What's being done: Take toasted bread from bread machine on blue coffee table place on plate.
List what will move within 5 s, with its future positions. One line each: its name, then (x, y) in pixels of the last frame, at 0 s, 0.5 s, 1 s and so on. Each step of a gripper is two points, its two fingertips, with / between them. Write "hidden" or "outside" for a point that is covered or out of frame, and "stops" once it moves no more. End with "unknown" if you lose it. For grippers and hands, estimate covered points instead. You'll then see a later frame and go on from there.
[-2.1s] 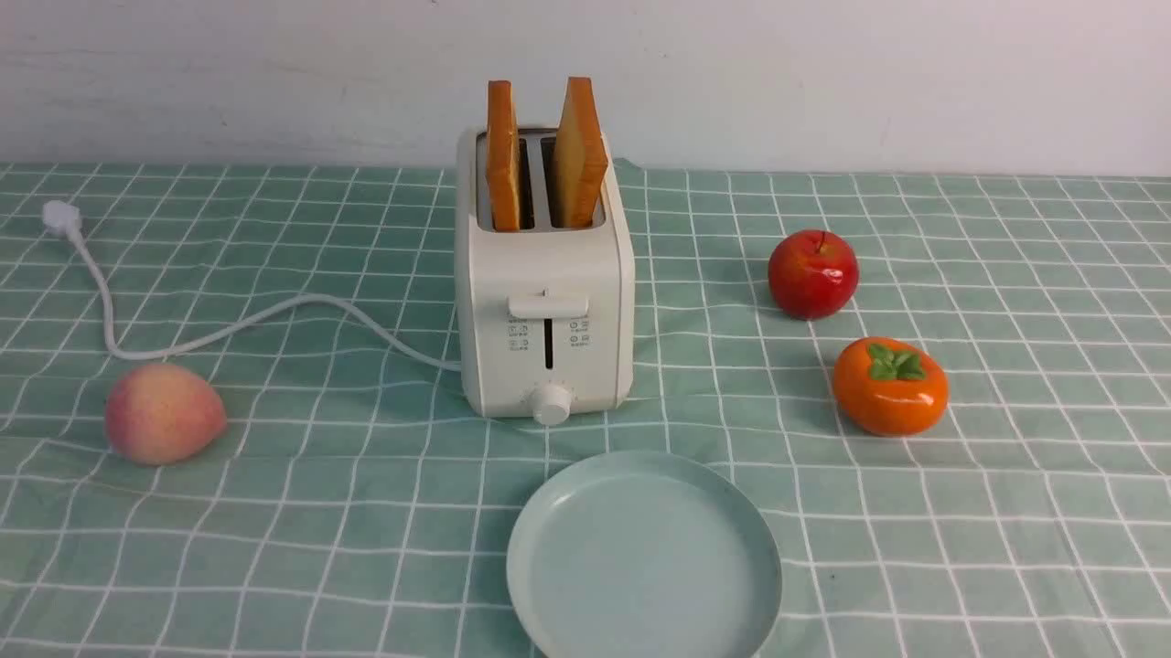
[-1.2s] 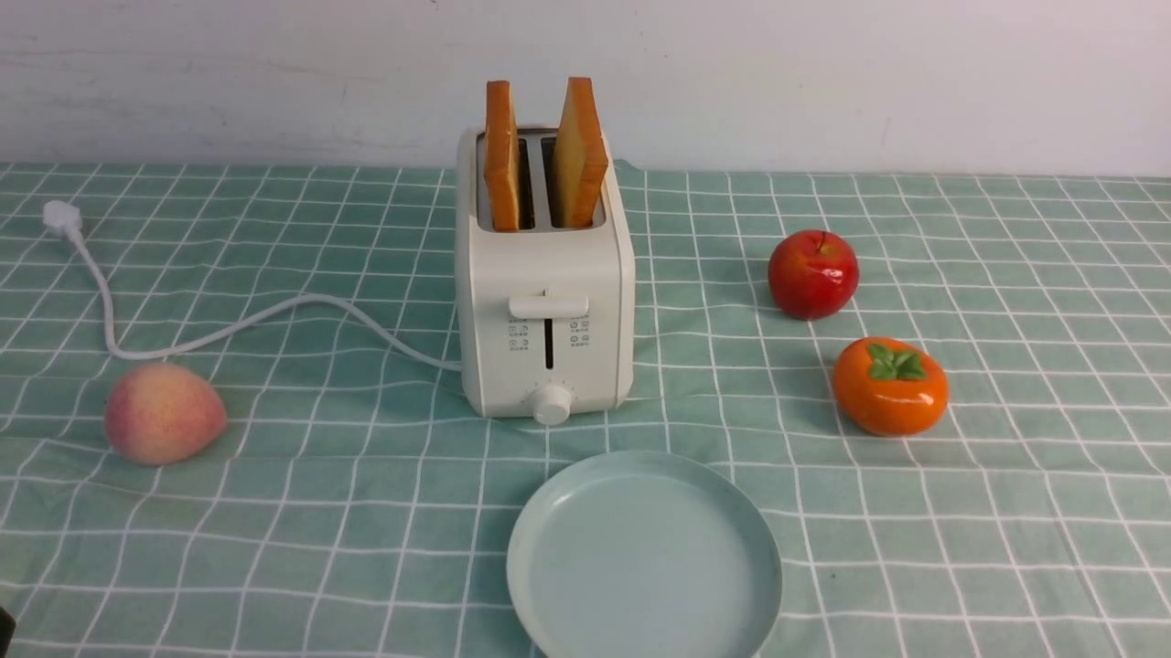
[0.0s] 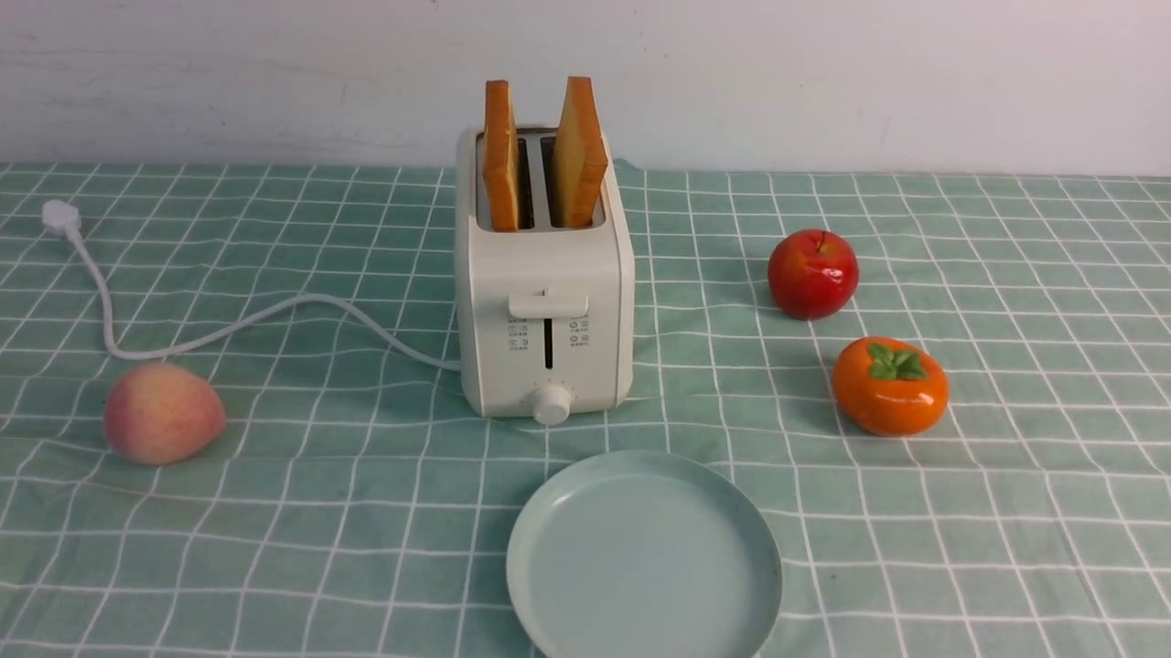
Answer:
toasted bread slice: (580, 157) (580, 157) (580, 157) (580, 157) (727, 106) (837, 236) (662, 460) (664, 557) stops
toasted bread slice: (500, 157) (500, 157) (500, 157) (500, 157) (500, 157) (500, 157) (500, 157) (500, 157) (500, 157) (500, 157) (480, 135)
robot's left gripper: outside (255, 449)/(300, 432) (290, 537)/(338, 529) (234, 574)/(283, 567) (233, 576)/(283, 568) (265, 453)/(311, 441) (265, 456)/(311, 444) (263, 449)/(309, 438) (375, 180)/(434, 165) (454, 118)/(529, 114) (490, 160)/(504, 160)
robot's right gripper: outside (977, 295)/(1014, 302) (596, 147)/(656, 151) (565, 168)/(604, 172) outside (884, 314)/(900, 316) (709, 436)/(722, 448) (791, 451)/(844, 464) (1006, 334)/(1078, 329) (1105, 499)/outside (1116, 511)/outside

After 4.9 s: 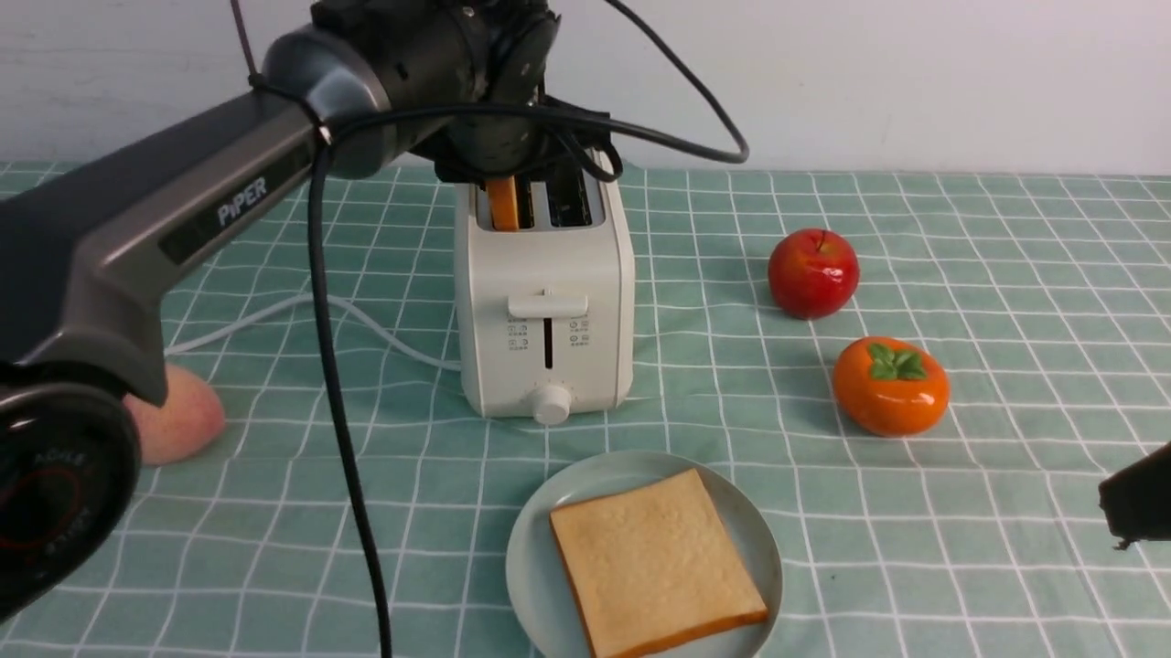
toasted bread slice: (500, 157) (475, 151) (673, 491) (633, 547) stops
robot's left gripper: (487, 166)/(528, 165) outside (648, 465)/(663, 464) (545, 449)/(638, 445) (313, 463)/(393, 465) outside outside (4, 646)/(4, 646) outside outside outside
robot's right gripper: (1115, 510)/outside (1156, 521)/outside (1153, 525)/outside (1156, 504)/outside outside outside outside outside outside outside outside

